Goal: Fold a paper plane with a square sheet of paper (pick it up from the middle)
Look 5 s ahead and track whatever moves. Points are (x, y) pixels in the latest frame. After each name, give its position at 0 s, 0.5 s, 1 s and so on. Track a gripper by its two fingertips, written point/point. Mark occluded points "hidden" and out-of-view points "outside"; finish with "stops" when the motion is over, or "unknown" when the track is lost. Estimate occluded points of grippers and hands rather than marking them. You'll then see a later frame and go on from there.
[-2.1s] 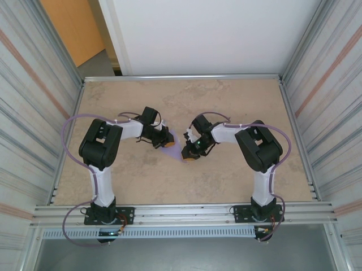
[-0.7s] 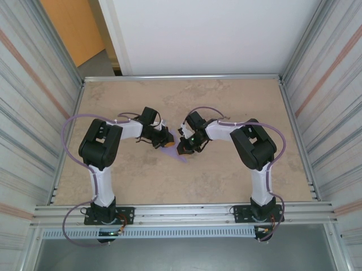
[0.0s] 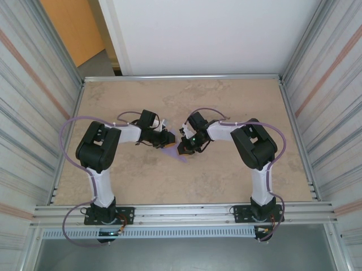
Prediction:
purple folded paper: (171, 145) (171, 145) (171, 145) (171, 145) (171, 144) (170, 141) (169, 129) (169, 119) (170, 116) stops
robot's left gripper: (173, 143)/(176, 142) (162, 135)/(164, 133) (154, 128)/(157, 126) (148, 123)/(153, 119) (149, 141)/(154, 136) (152, 138)/(156, 133) (160, 128)/(165, 123) (168, 121)/(171, 118) (171, 118)/(172, 116) (171, 117)/(172, 117) (170, 121)/(171, 121)
robot's right gripper: (179, 154)/(179, 154) (179, 154)/(179, 154) (178, 153)/(180, 153) (179, 131)/(184, 133) (173, 139)/(178, 139) (174, 140)/(174, 140) (172, 117)/(173, 117) (170, 111)/(170, 112) (172, 110)/(173, 111) (173, 110)/(175, 112) (193, 103)/(198, 106)

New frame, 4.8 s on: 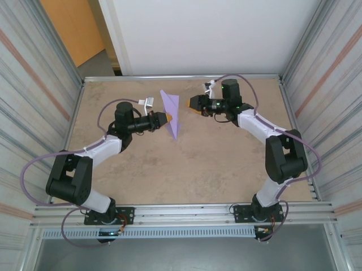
purple folded paper: (171, 112) (164, 119) (161, 124) (162, 128) hidden (158, 139) (162, 139) (161, 138) (164, 138) (166, 138) (167, 138)
robot's left gripper: (171, 119)/(172, 118) (168, 122)/(169, 122) (153, 130)/(153, 130) (155, 140)/(155, 140) (159, 142)/(162, 144) (173, 149)/(179, 151) (165, 146)/(172, 145) (152, 138)/(158, 135) (155, 140)/(160, 137) (160, 140)/(163, 137) (160, 141)/(163, 138)
robot's right gripper: (186, 104)/(189, 107) (200, 105)/(207, 108) (210, 108)/(218, 111) (213, 108)/(221, 112) (213, 109)/(221, 113) (212, 109)/(221, 113) (212, 109)/(220, 114) (210, 111)/(218, 116) (202, 116)/(210, 121) (176, 139)/(183, 143) (174, 141)/(178, 144)

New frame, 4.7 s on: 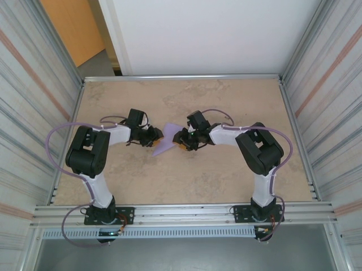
purple folded paper: (167, 138) (167, 138) (167, 138) (167, 138) (169, 136) (171, 135) (172, 136) (173, 137) (173, 138) (174, 139) (176, 141)
robot's left gripper: (160, 141)/(163, 138) (160, 141)/(163, 138) (160, 141)/(163, 138) (159, 142)/(163, 138) (161, 145)/(168, 144) (165, 145)/(172, 149) (167, 145)/(173, 149) (168, 146)/(172, 149) (170, 148)/(172, 149) (171, 149)/(172, 150) (173, 149)/(174, 149)
robot's right gripper: (174, 141)/(179, 145) (174, 141)/(177, 144) (172, 139)/(174, 141) (173, 140)/(174, 140) (176, 140)/(176, 140) (177, 140)/(177, 140) (177, 139)/(178, 140) (177, 139)/(178, 140) (183, 133)/(187, 139) (190, 132)/(197, 138) (184, 135)/(192, 139)

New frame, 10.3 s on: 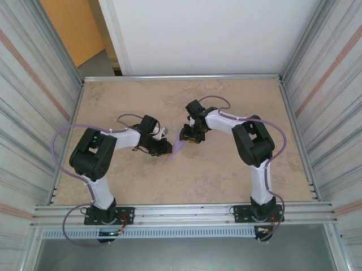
robot's left gripper: (170, 153)/(173, 153) (170, 154)/(173, 153) (170, 154)/(173, 153) (170, 154)/(172, 153) (170, 154)/(172, 153) (170, 154)/(172, 153) (170, 149)/(172, 149) (177, 147)/(177, 147) (179, 149)/(179, 149) (179, 150)/(179, 150) (176, 154)/(176, 154)
robot's right gripper: (183, 141)/(190, 142) (182, 138)/(190, 140) (178, 136)/(182, 137) (176, 141)/(179, 141) stops

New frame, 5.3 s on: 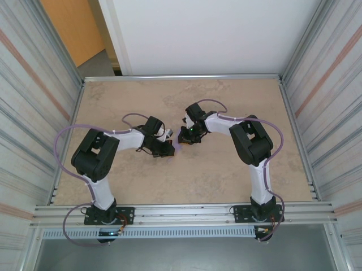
robot's left gripper: (174, 156)/(174, 156) (170, 162)/(171, 162) (165, 161)/(165, 161) (176, 152)/(176, 152) (175, 153)/(175, 153) (175, 154)/(175, 154) (175, 150)/(177, 149) (151, 145)/(162, 140) (138, 151)/(153, 145) (136, 153)/(151, 147) (136, 153)/(151, 147)
robot's right gripper: (180, 143)/(182, 143) (180, 143)/(181, 143) (179, 143)/(181, 144) (178, 143)/(180, 144) (178, 143)/(181, 143) (187, 135)/(189, 136) (197, 124)/(200, 125) (177, 135)/(188, 136) (174, 140)/(186, 141) (178, 142)/(188, 144) (184, 144)/(187, 145)

